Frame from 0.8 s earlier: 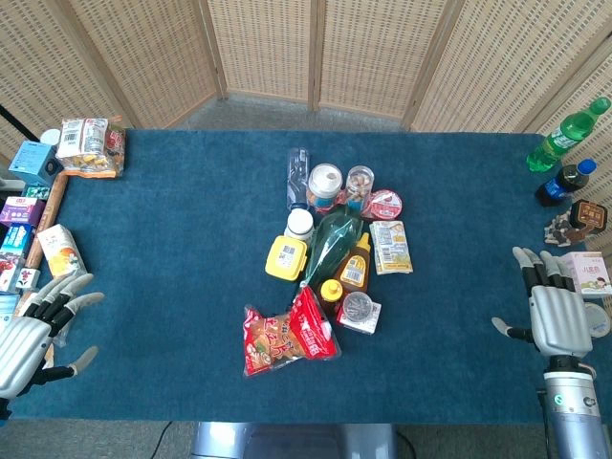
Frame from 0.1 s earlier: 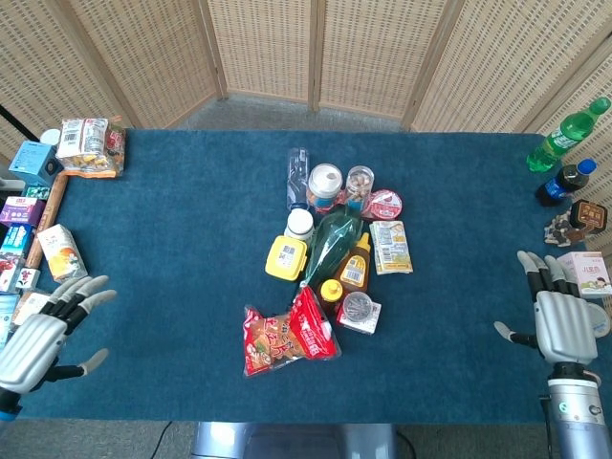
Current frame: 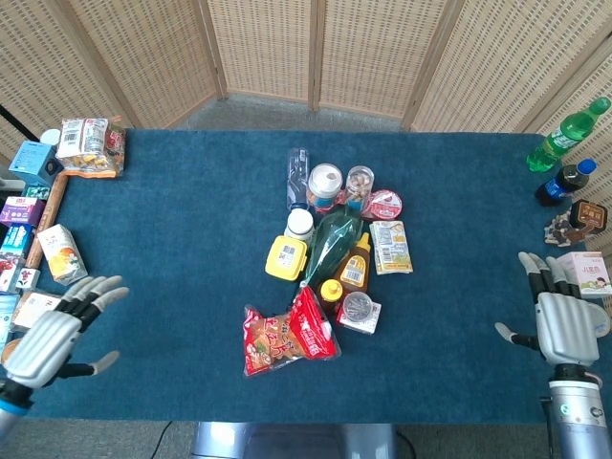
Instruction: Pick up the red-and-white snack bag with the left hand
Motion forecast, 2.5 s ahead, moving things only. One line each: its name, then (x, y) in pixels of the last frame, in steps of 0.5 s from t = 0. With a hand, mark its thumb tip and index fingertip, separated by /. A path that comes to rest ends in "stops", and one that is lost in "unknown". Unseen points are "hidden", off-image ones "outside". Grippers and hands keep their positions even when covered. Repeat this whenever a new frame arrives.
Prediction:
red-and-white snack bag: (289, 335) (289, 335) (289, 335) (274, 335) (251, 327) (202, 293)
left hand: (119, 353)/(128, 290) (193, 363)/(214, 305) (245, 372)/(267, 316) (252, 358)/(259, 325) (246, 338)/(239, 324) (195, 307)/(182, 294)
right hand: (496, 324)/(520, 253) (506, 329)/(534, 257) (506, 335)/(534, 264) (507, 339)/(536, 268) (506, 343)/(534, 271) (493, 340)/(518, 270)

